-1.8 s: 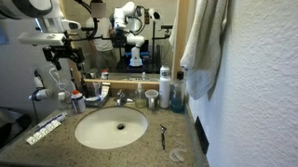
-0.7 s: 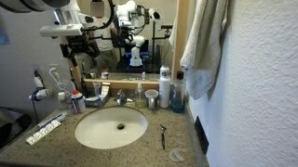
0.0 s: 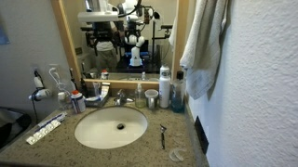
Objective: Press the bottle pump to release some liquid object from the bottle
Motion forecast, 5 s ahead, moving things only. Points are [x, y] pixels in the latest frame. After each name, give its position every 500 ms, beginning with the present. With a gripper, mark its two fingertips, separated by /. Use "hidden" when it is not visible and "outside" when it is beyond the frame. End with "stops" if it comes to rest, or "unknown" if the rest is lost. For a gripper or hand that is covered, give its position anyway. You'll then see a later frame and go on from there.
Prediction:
gripper: [117, 54]/[98, 56] [128, 58]/[111, 59] [135, 64]/[120, 66] [138, 70]/[126, 71] [136, 73]/[132, 74] [137, 75]/[136, 75] [139, 78]/[138, 78] [139, 81]/[138, 82] stops

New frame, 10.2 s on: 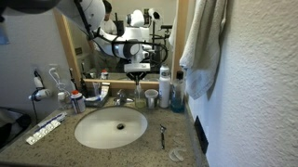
gripper: [138, 84]/[137, 84] [138, 85]/[137, 85] [138, 85]/[137, 85] [138, 85]/[137, 85] [138, 85]/[137, 85] [138, 85]/[137, 85] [138, 84]/[137, 84] [138, 84]/[137, 84] [136, 83]/[136, 83] [136, 78]/[135, 78] [129, 66]/[128, 67]

